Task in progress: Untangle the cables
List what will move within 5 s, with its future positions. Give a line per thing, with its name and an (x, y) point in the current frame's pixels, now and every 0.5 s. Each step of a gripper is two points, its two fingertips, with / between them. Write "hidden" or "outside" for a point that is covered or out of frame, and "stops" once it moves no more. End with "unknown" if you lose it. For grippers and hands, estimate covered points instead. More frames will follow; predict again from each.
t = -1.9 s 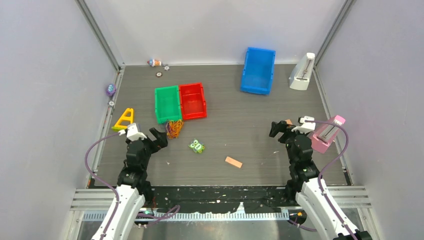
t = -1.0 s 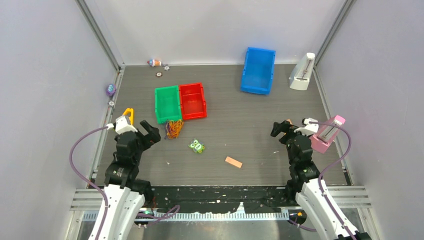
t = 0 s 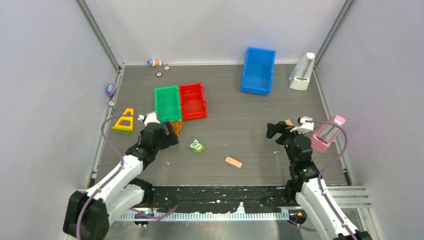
yellow cable: (176, 128) (179, 128) (187, 130) (204, 132) (214, 127) (217, 126) (220, 128) (220, 132) (224, 128) (232, 128) (232, 132)
orange cable: (174, 129) (178, 128) (186, 130) (202, 131) (212, 126) (215, 125) (218, 127) (219, 130) (222, 126) (229, 126) (230, 130)
purple cable: (170, 127) (174, 127) (182, 127) (198, 126) (209, 120) (212, 118) (215, 119) (216, 121) (217, 122) (222, 127) (224, 129)
robot's left gripper: (159, 141)/(176, 136) (162, 133)/(176, 128) (180, 128)/(181, 128) (196, 129)/(197, 130) (207, 124)/(207, 124) (209, 121)/(210, 121) (214, 123)/(214, 123) (216, 124)/(216, 124) (207, 119)/(207, 119) (199, 120)/(211, 124) (218, 122)/(229, 129)
robot's right gripper: (269, 124)/(285, 128) (269, 124)/(285, 128) (268, 124)/(284, 127) (260, 124)/(275, 125) (245, 115)/(260, 114) (236, 122)/(249, 118) (230, 122)/(241, 116) (219, 125)/(222, 123) (234, 115)/(235, 115) (234, 119)/(242, 117) (238, 118)/(252, 116)

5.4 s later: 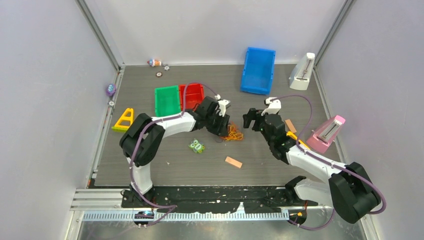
yellow cable: (233, 135) (229, 133) (224, 126) (220, 121) (216, 119) (215, 124) (220, 134) (223, 138) (231, 133) stops
orange cable: (231, 133) (227, 131) (222, 125) (217, 121) (211, 120) (212, 124) (218, 131) (222, 135) (231, 133) stops
purple cable: (225, 131) (222, 127) (217, 121) (213, 117) (208, 116) (208, 120) (215, 125) (219, 126) (226, 126) stops
robot's left gripper: (222, 132)/(228, 135) (219, 134)/(220, 135) (215, 126)/(216, 126) (216, 124)/(217, 124) (201, 119)/(202, 119) (199, 121)/(200, 121) (218, 126)/(219, 126) (218, 131)/(219, 131) (212, 121)/(221, 131) (212, 121)/(222, 129) (220, 127)/(229, 132)
robot's right gripper: (244, 115)/(260, 115) (241, 117)/(258, 117) (225, 125)/(237, 120) (222, 129)/(229, 125) (236, 117)/(236, 117) (230, 122)/(241, 119) (231, 122)/(243, 117) (222, 129)/(231, 122) (226, 125)/(227, 124) (230, 123)/(230, 123) (227, 125)/(227, 125)

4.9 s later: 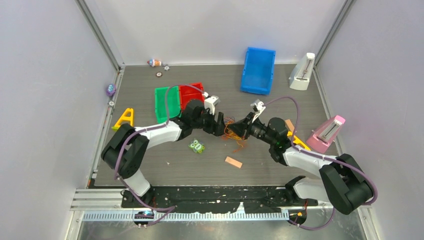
yellow cable: (233, 133) (233, 137) (219, 132) (214, 133) (213, 135) (213, 135) (213, 136) (218, 129) (224, 121) (228, 115) (223, 118)
orange cable: (233, 134) (231, 137) (219, 131) (214, 132) (213, 133) (212, 134) (213, 135) (217, 129) (222, 123) (227, 118) (221, 121)
purple cable: (229, 127) (228, 131) (215, 127) (211, 127) (210, 127) (210, 128) (210, 129) (215, 126) (220, 122) (224, 118) (219, 124)
robot's left gripper: (218, 126)/(228, 131) (224, 130)/(224, 130) (211, 121)/(211, 121) (204, 125)/(205, 125) (189, 134)/(201, 136) (194, 136)/(205, 139) (203, 121)/(214, 129) (211, 130)/(211, 130) (219, 117)/(219, 117) (221, 120)/(222, 119) (209, 122)/(209, 121)
robot's right gripper: (227, 125)/(228, 125) (231, 123)/(231, 122) (254, 119)/(257, 119) (231, 124)/(243, 120) (228, 127)/(239, 122) (224, 129)/(231, 125) (241, 123)/(250, 121) (241, 122)/(252, 120) (228, 129)/(239, 122) (227, 130)/(234, 124) (239, 123)/(239, 123)

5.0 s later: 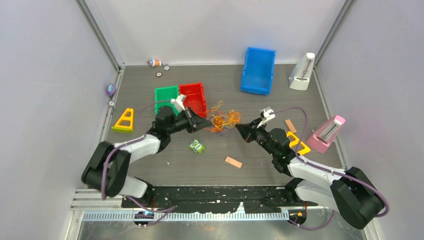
yellow cable: (223, 118) (218, 120) (219, 129) (218, 133) (217, 133) (217, 134) (215, 133) (216, 129) (219, 127) (221, 127) (220, 132)
orange cable: (221, 121) (217, 123) (222, 131) (222, 135) (223, 136) (223, 134) (218, 131) (216, 129) (213, 127) (211, 127) (212, 131)
purple cable: (219, 124) (213, 125) (218, 133) (213, 136) (213, 138) (214, 138) (214, 137) (217, 133) (220, 131) (221, 131) (218, 134)
robot's left gripper: (211, 122)/(211, 122) (176, 124)/(177, 124) (167, 126)/(172, 125) (185, 119)/(201, 124) (209, 127)/(222, 135) (215, 136)/(216, 137) (214, 131)/(215, 131) (214, 130)/(215, 130) (191, 123)/(191, 123) (178, 124)/(178, 124) (192, 129)/(192, 130)
robot's right gripper: (237, 124)/(238, 124) (259, 121)/(259, 121) (249, 122)/(250, 122) (237, 123)/(251, 121) (236, 124)/(249, 123) (233, 127)/(244, 125) (223, 132)/(233, 130) (224, 132)/(224, 132) (258, 122)/(259, 122) (269, 124)/(270, 124) (249, 122)/(262, 123)

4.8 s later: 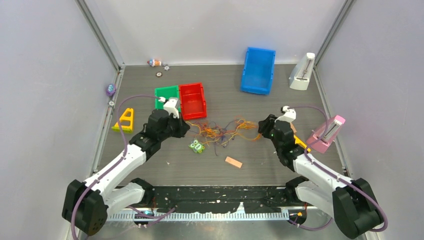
yellow cable: (223, 131) (217, 133) (212, 136) (212, 136) (215, 134) (232, 131) (234, 132) stops
orange cable: (212, 131) (211, 132) (209, 133) (209, 133) (215, 130) (235, 127) stops
purple cable: (219, 133) (218, 135) (217, 135) (217, 135) (221, 135) (240, 132) stops
robot's left gripper: (188, 126)/(189, 126) (193, 131)/(194, 131) (196, 136)/(196, 137) (195, 135)/(195, 135) (192, 133)/(192, 133) (191, 132)/(191, 132) (189, 131)/(194, 133) (181, 132)/(198, 138) (176, 136)/(193, 137) (189, 140)/(201, 142) (209, 135)/(220, 140)
robot's right gripper: (260, 122)/(267, 124) (237, 126)/(250, 123) (218, 130)/(229, 124) (208, 136)/(219, 130) (224, 133)/(225, 133) (248, 123)/(249, 123) (240, 124)/(247, 124) (229, 126)/(245, 123) (227, 123)/(243, 120) (221, 129)/(236, 124) (232, 122)/(249, 120)

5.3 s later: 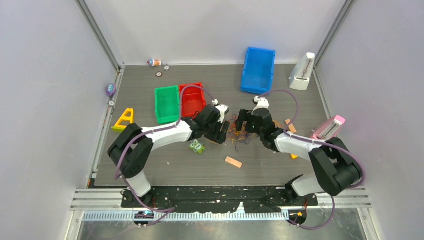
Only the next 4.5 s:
yellow cable: (233, 135) (233, 134) (233, 134) (235, 132) (235, 129) (228, 126) (220, 127) (216, 133) (215, 129) (213, 124)
orange cable: (237, 129) (238, 129) (238, 129) (243, 127) (247, 127) (250, 130) (248, 131) (242, 135) (242, 133) (243, 131)
purple cable: (242, 134) (242, 134) (242, 134) (241, 131) (242, 128) (247, 126) (248, 128) (240, 134) (240, 133) (241, 130)
robot's left gripper: (214, 134)/(225, 139) (218, 131)/(226, 136) (222, 129)/(228, 133) (219, 129)/(219, 130) (191, 129)/(192, 129) (165, 124)/(165, 124) (154, 124)/(154, 123) (166, 124)/(167, 124) (161, 121)/(162, 121) (139, 121)/(139, 120)
robot's right gripper: (236, 122)/(253, 122) (238, 125)/(241, 125) (239, 125)/(240, 125) (243, 124)/(244, 124) (253, 121)/(254, 122) (264, 120)/(265, 120) (270, 120)/(271, 121) (240, 122)/(255, 120) (227, 124)/(243, 120) (256, 122)/(258, 123)

